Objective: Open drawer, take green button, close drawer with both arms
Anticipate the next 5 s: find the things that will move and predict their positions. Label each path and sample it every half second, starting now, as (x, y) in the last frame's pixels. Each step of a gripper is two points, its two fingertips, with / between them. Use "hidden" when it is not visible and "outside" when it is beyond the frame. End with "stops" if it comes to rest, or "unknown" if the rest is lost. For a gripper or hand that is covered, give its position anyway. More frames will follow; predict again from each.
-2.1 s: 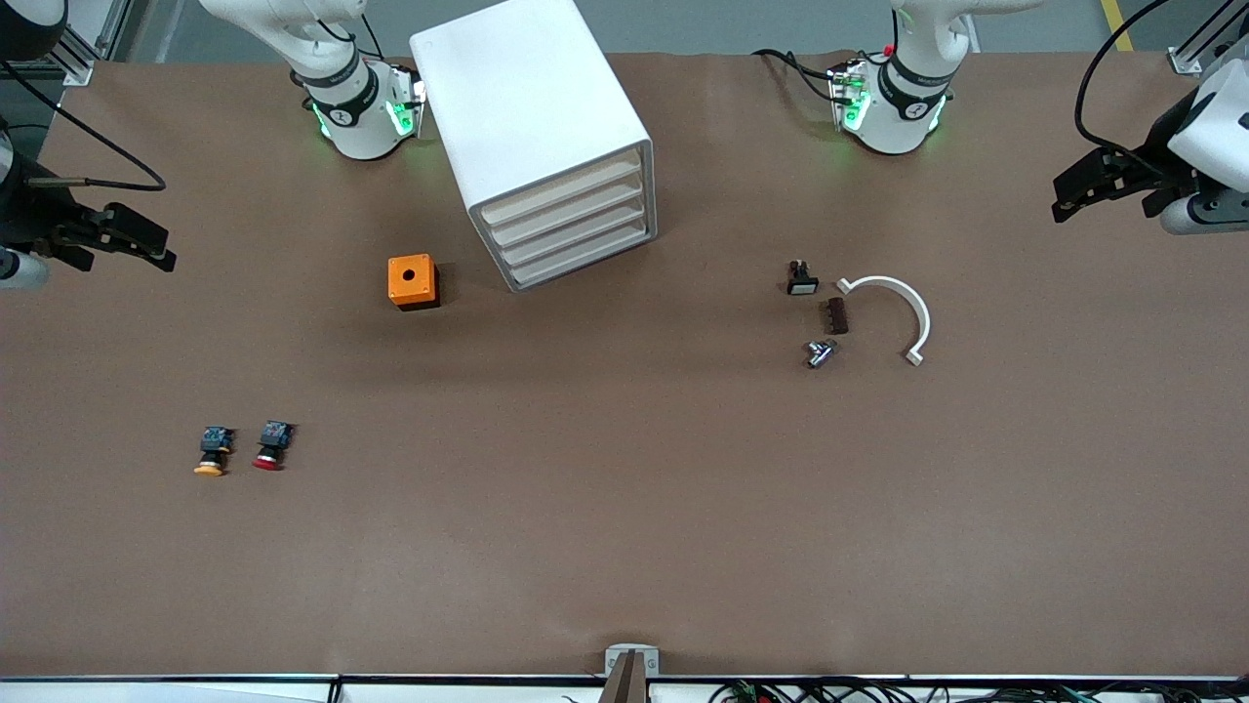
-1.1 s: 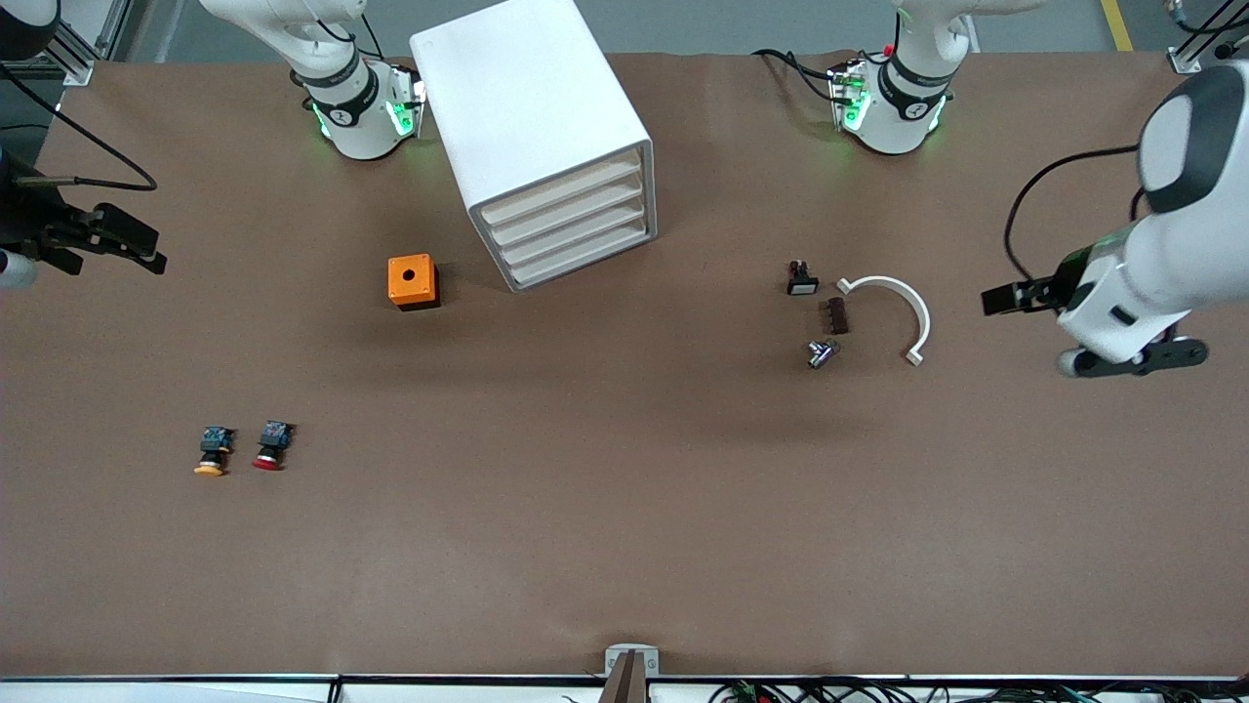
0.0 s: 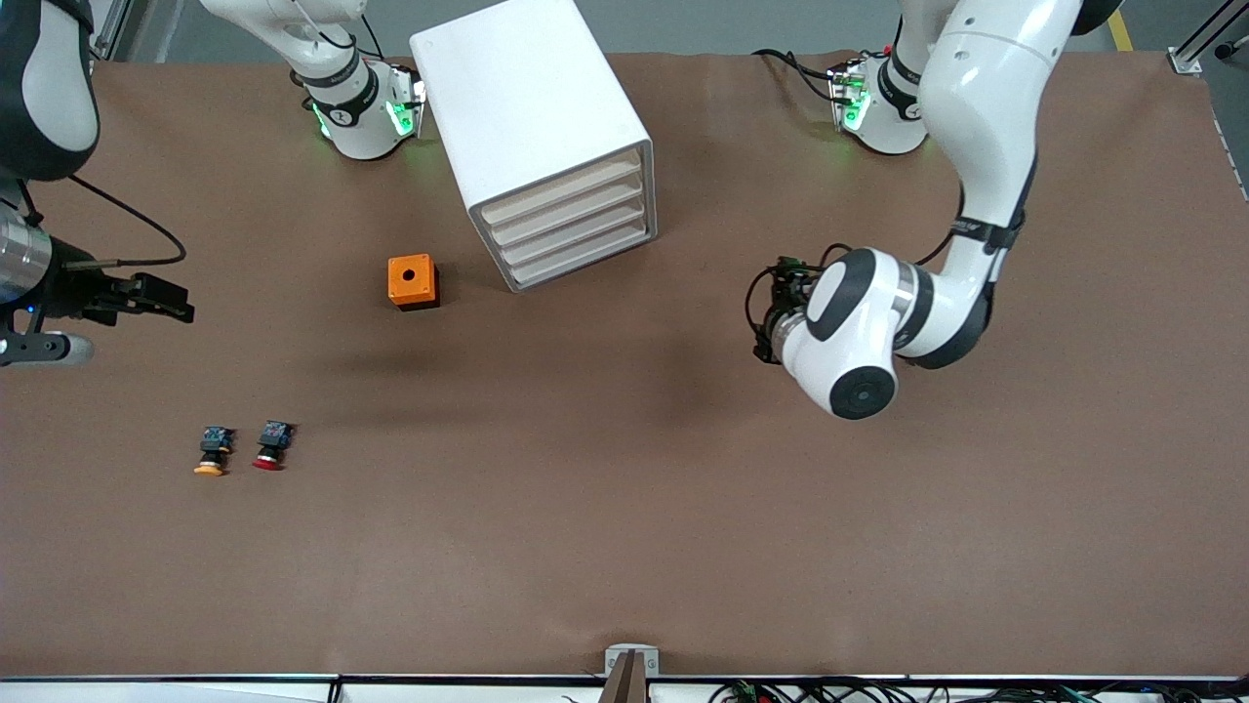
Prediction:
white bottom drawer: (556, 207) (556, 207) (556, 207) (556, 207) (556, 207) (566, 223) (592, 266) (597, 275) stops
robot's left gripper: (754, 322)/(768, 270) (698, 296)/(698, 256) (650, 265)/(649, 235) (618, 240)/(616, 216) (608, 220)/(607, 210) (622, 245)/(622, 239) (660, 303)/(659, 297) (674, 332)/(672, 306) (714, 376)/(710, 327) (760, 422)/(757, 364) (797, 437)/(798, 373)
robot's right gripper: (118, 320)/(189, 317) (80, 346)/(149, 341) (80, 346)/(149, 343) (135, 325)/(195, 346) (211, 310)/(260, 352) (308, 296)/(345, 349) (419, 287)/(448, 342) (522, 296)/(548, 346) (573, 284)/(602, 328) (589, 283)/(619, 323) (589, 286)/(619, 326)

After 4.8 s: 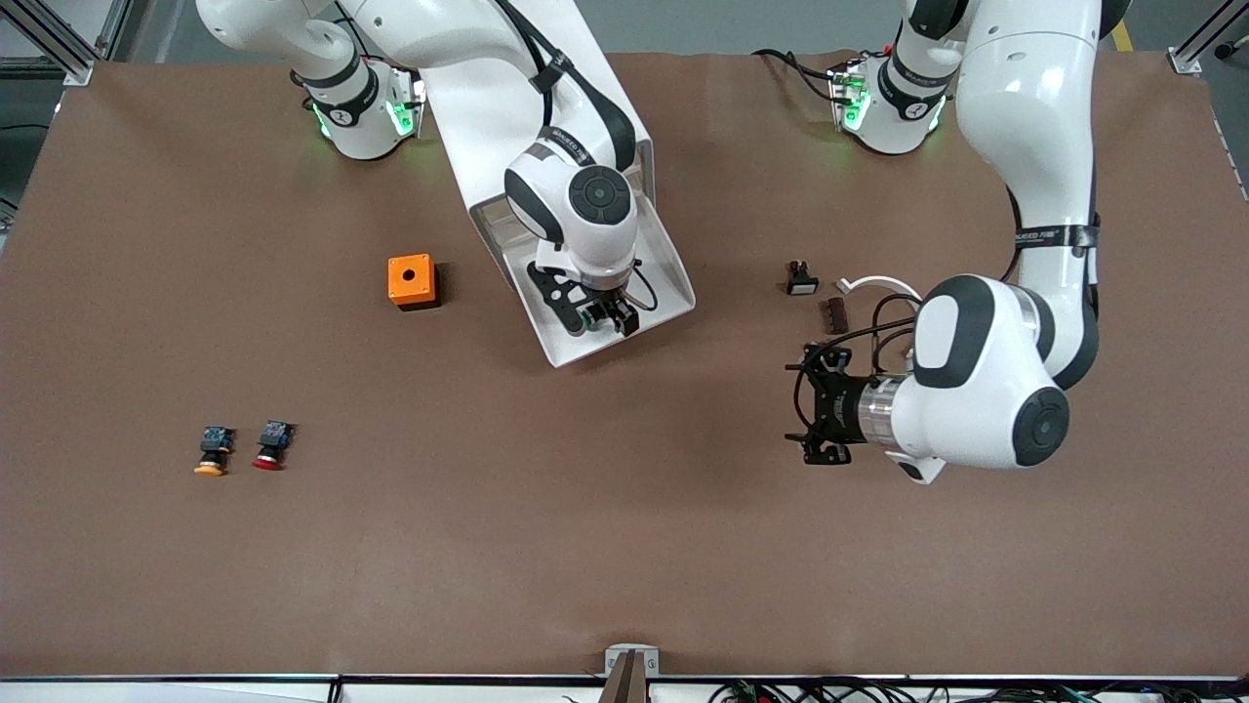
white bottom drawer: (597, 275) (597, 275) (597, 275) (597, 275) (597, 275) (580, 250) (556, 207) stops
green push button: (603, 301) (603, 301) (603, 301) (478, 357) (371, 411) (325, 443) stops
robot's left gripper: (789, 433)/(788, 370) (804, 439)/(819, 378) (774, 436)/(814, 393) (702, 430)/(749, 405) (650, 393)/(695, 369) (594, 332)/(636, 304) (560, 280)/(600, 250) (556, 273)/(594, 242) (694, 405)/(728, 362) (900, 444)/(942, 397) (1022, 382)/(1085, 345)
robot's right gripper: (589, 285)/(619, 325) (594, 293)/(615, 321) (599, 297)/(612, 315) (496, 337)/(516, 352) (352, 397)/(376, 405) (322, 431)/(345, 435) (312, 436)/(334, 439) (317, 435)/(339, 438) (294, 434)/(345, 437) (234, 400)/(294, 402) (109, 323)/(179, 322)

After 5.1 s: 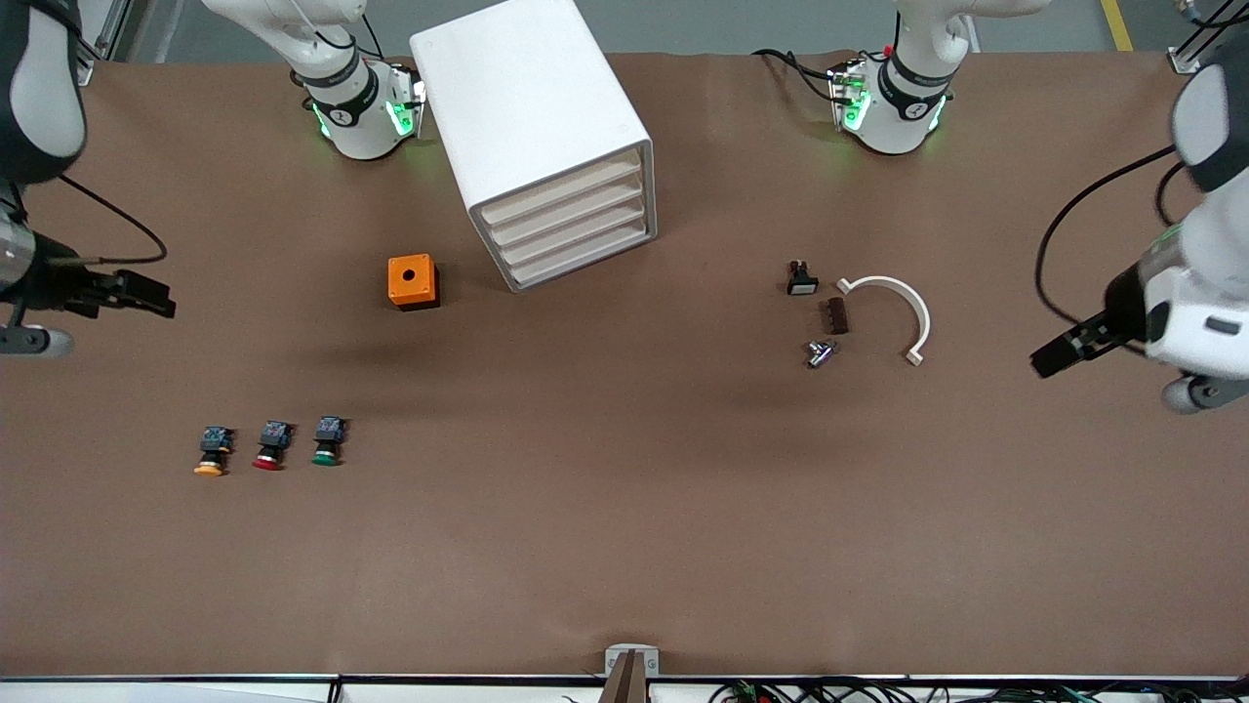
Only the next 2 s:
robot's left gripper: (1036, 372)/(1102, 338) (1090, 283)/(1168, 267) (1060, 241)/(1142, 229) (1048, 232)/(1128, 222) (1049, 219)/(1130, 213)
robot's right gripper: (103, 313)/(173, 313) (93, 285)/(166, 289) (90, 286)/(164, 288) (85, 265)/(163, 265) (83, 259)/(164, 257)

